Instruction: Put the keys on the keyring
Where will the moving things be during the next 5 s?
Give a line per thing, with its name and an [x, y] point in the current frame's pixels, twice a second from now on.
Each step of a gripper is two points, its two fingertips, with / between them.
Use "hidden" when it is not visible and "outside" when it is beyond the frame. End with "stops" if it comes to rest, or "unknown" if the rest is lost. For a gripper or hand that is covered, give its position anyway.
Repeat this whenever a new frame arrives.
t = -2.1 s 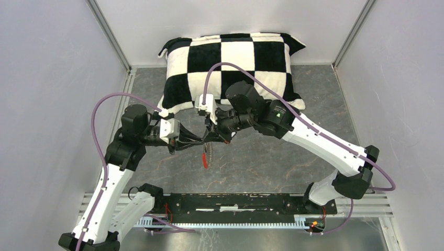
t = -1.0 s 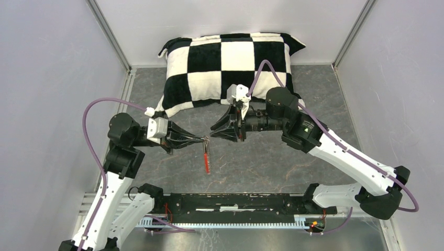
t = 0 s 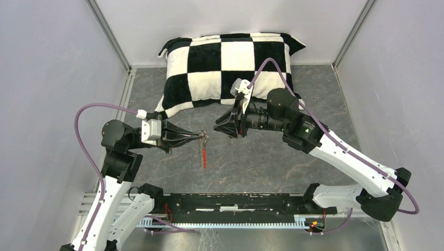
robot's right gripper: [214, 127]/[216, 121] [210, 132]/[210, 126] [207, 133]/[207, 131] [209, 137]/[210, 133] [212, 141]/[214, 128] [209, 138]/[209, 133] [207, 135]/[207, 135] [205, 138]/[205, 138] [210, 131]/[211, 125] [208, 130]/[209, 121] [206, 132]/[206, 124]

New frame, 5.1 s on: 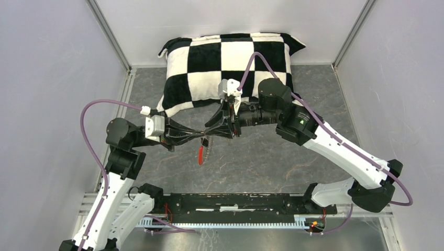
black-headed key: [205, 141] [205, 142] [208, 144] [211, 146] [212, 148] [210, 149] [209, 148] [208, 148] [207, 147] [209, 142] [210, 136]
robot's left gripper: [204, 132]/[204, 132] [204, 132]/[204, 132] [204, 129]/[204, 140] [206, 132]/[206, 138] [206, 138]/[206, 144] [207, 141]/[207, 143] [206, 138]/[206, 143] [204, 139]/[204, 141] [205, 140]/[205, 140] [208, 131]/[208, 131] [207, 124]/[207, 124]
robot's right gripper: [205, 131]/[205, 125] [204, 131]/[204, 131] [210, 133]/[210, 133] [210, 138]/[210, 138] [206, 138]/[206, 138] [205, 139]/[205, 139] [205, 139]/[205, 139] [205, 139]/[205, 139] [204, 140]/[204, 138] [221, 122]/[224, 114] [214, 127]/[216, 121]

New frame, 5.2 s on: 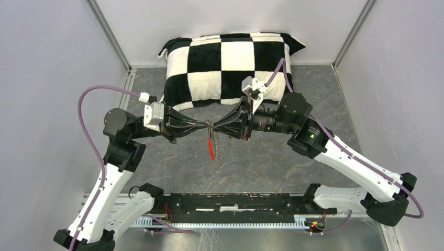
large metal keyring with red grip: [213, 141] [209, 141] [203, 140] [206, 144] [207, 145] [207, 141] [207, 140] [206, 142] [209, 140] [211, 148] [208, 151]
black-headed key: [211, 133] [209, 135] [206, 138] [207, 136] [208, 135] [209, 133] [209, 134] [209, 136] [209, 135] [209, 142] [208, 144]
robot's left gripper: [207, 124]/[207, 124] [206, 126]/[206, 126] [206, 128]/[206, 128] [206, 128]/[206, 128] [206, 125]/[206, 125] [207, 124]/[207, 124] [207, 124]/[207, 124] [207, 125]/[207, 125] [206, 117]/[207, 129] [206, 131]/[206, 137] [206, 136]/[205, 138]
robot's right gripper: [213, 126]/[213, 124] [211, 128]/[211, 128] [206, 133]/[206, 133] [213, 132]/[215, 126] [216, 124]/[217, 116] [212, 126]/[212, 119] [210, 125]/[210, 124] [209, 125]/[209, 125] [209, 124]/[209, 124] [208, 133]/[208, 133] [206, 134]/[206, 134]

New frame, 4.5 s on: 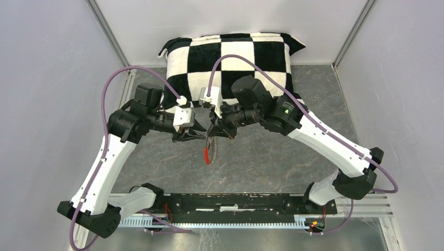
large metal keyring with red grip: [211, 148] [208, 151] [205, 150] [206, 143] [207, 137] [207, 135] [207, 136] [211, 134] [210, 135] [209, 136] [210, 140]
black-headed key: [209, 143] [207, 144] [207, 144] [209, 138] [210, 132] [211, 130] [212, 129] [211, 126] [210, 127] [210, 129] [212, 131]
robot's left gripper: [206, 132]/[206, 137] [205, 136]/[205, 137] [206, 135]/[206, 135] [210, 123]/[210, 123] [209, 119]/[209, 119] [209, 119]/[209, 119] [208, 118]/[208, 118] [207, 116]/[207, 116] [208, 116]/[208, 116] [208, 107]/[209, 121] [208, 122]/[207, 132]
robot's right gripper: [208, 133]/[208, 133] [206, 135]/[206, 135] [205, 136]/[206, 134] [221, 121]/[223, 114] [217, 121]/[218, 114] [213, 120]/[213, 120] [213, 126]/[213, 121] [214, 114]/[215, 106] [209, 114]/[209, 114] [209, 116]/[209, 116] [210, 120]/[210, 120]

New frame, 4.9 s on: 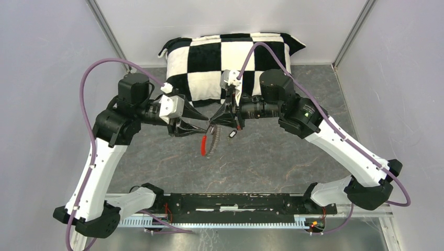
large metal keyring with red grip: [210, 140] [207, 138] [208, 135] [215, 135] [212, 120] [210, 125] [212, 127] [213, 129] [212, 128] [211, 124] [213, 124]
black-headed key: [212, 130] [212, 132] [214, 131] [216, 129] [214, 114] [212, 114] [211, 117] stops
robot's left gripper: [208, 121]/[207, 131] [209, 123]/[208, 125] [210, 123]/[210, 123] [212, 120]/[212, 120] [209, 102]/[209, 102] [208, 103]/[208, 103] [208, 107]/[208, 107] stops
robot's right gripper: [210, 120]/[210, 120] [211, 121]/[211, 121] [210, 122]/[210, 122] [227, 112]/[230, 103] [221, 112]/[223, 106] [215, 108]/[216, 104] [211, 113]/[213, 106] [230, 128]/[238, 112] [224, 149]/[229, 130] [212, 156]/[216, 134] [216, 137]/[216, 137]

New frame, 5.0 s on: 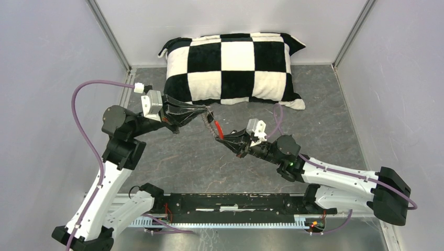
large metal keyring with red grip: [213, 124] [205, 134] [210, 155] [203, 162] [201, 160] [205, 156] [203, 159] [201, 164] [201, 167] [204, 169] [206, 170]
black-headed key: [210, 117] [191, 125] [201, 149] [201, 164] [205, 167] [207, 164] [205, 168] [203, 171] [202, 175] [201, 180] [201, 184]
robot's left gripper: [206, 108]/[206, 108] [202, 115]/[208, 134] [198, 134]/[200, 154] [202, 159]/[200, 166] [203, 161]/[203, 163] [204, 158]/[203, 160] [204, 152]/[203, 157] [202, 160]/[202, 160] [201, 160]/[201, 160] [203, 152]/[203, 152] [206, 155]/[206, 155]
robot's right gripper: [216, 137]/[216, 137] [215, 143]/[215, 143] [214, 158]/[214, 158] [208, 161]/[208, 161] [204, 160]/[204, 160] [203, 159]/[203, 159] [202, 160]/[202, 160] [203, 165]/[203, 165] [202, 163]/[202, 162] [218, 151]/[218, 130] [213, 159]/[208, 142]

